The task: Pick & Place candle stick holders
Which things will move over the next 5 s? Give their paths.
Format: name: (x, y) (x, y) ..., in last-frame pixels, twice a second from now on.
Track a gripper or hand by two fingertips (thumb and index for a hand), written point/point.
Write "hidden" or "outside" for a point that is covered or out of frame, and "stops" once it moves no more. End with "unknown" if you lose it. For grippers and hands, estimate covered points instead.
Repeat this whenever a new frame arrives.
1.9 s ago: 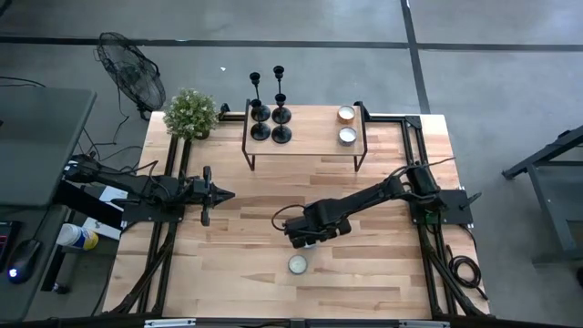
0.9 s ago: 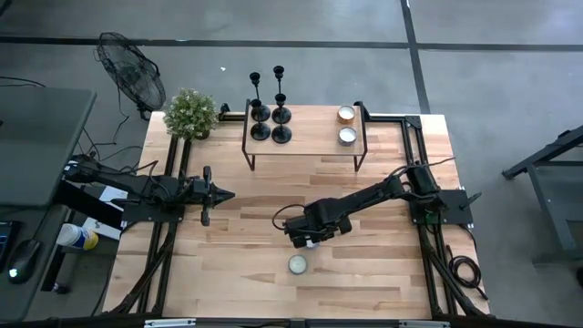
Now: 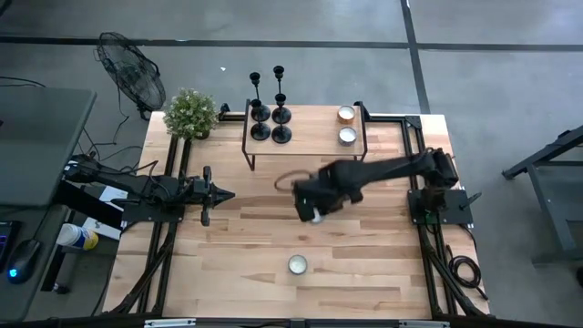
blue candle tin: (315, 214) (318, 157) (322, 133) (323, 112) (322, 112) (322, 114) stops
human hand: outside outside outside (349, 322)/(353, 310) (338, 314)/(346, 302) (335, 312)/(344, 301) (336, 310)/(344, 300) (337, 308)/(344, 299) (342, 313)/(349, 302) (341, 325)/(350, 321) outside
robot's right gripper: (325, 210)/(325, 210) (327, 153)/(327, 153) (335, 119)/(335, 119) (327, 105)/(327, 105) (328, 108)/(328, 108) (330, 112)/(330, 112) (331, 112)/(331, 112) (331, 112)/(331, 112) (329, 112)/(333, 111) (330, 115)/(334, 114) (340, 139)/(343, 136)

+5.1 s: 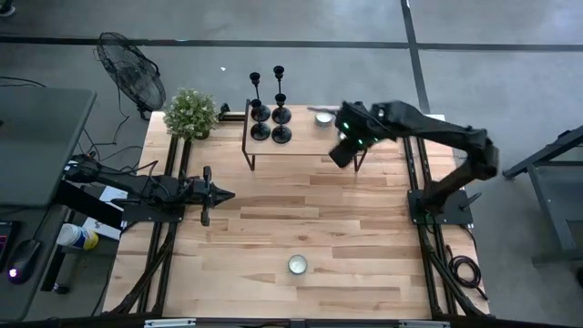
grey-blue candle tin: (297, 265) (297, 265) (297, 265) (297, 265) (297, 265) (297, 265) (297, 265) (297, 265) (298, 265) (297, 251) (302, 207)
robot's right gripper: (343, 147)/(346, 144) (349, 186)/(351, 183) (341, 220)/(345, 217) (313, 244)/(319, 240) (301, 261)/(308, 256) (303, 262)/(310, 257) (301, 264)/(308, 260) (302, 264)/(307, 261) (304, 262)/(304, 262) (306, 250)/(306, 250) (311, 199)/(311, 199)

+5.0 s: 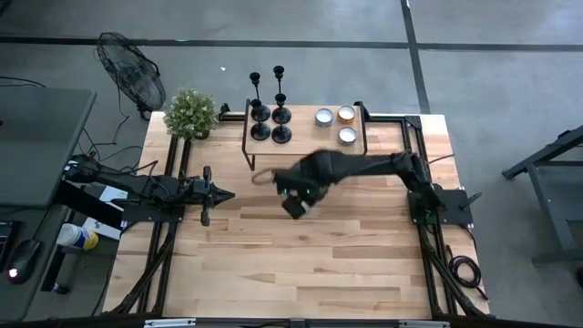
grey-blue candle tin: (302, 207) (307, 163) hidden hidden hidden hidden hidden (324, 138) (325, 139) (324, 132) (325, 131)
robot's right gripper: (311, 199)/(311, 199) (311, 156)/(311, 156) (319, 135)/(319, 135) (329, 125)/(329, 125) (329, 123)/(329, 123) (330, 125)/(330, 125) (331, 125)/(331, 125) (327, 130)/(327, 130) (328, 132)/(328, 132) (332, 124)/(332, 124) (337, 128)/(337, 128)

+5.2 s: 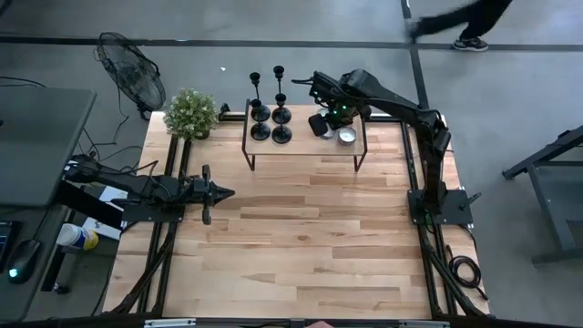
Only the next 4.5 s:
robot's right gripper: (335, 127)/(335, 127) (333, 131)/(333, 131) (335, 131)/(335, 131) (334, 131)/(335, 130) (336, 126)/(338, 125) (338, 136)/(339, 134) (352, 170)/(352, 169) (361, 183)/(361, 182) (368, 189)/(367, 188) (366, 189)/(366, 188)

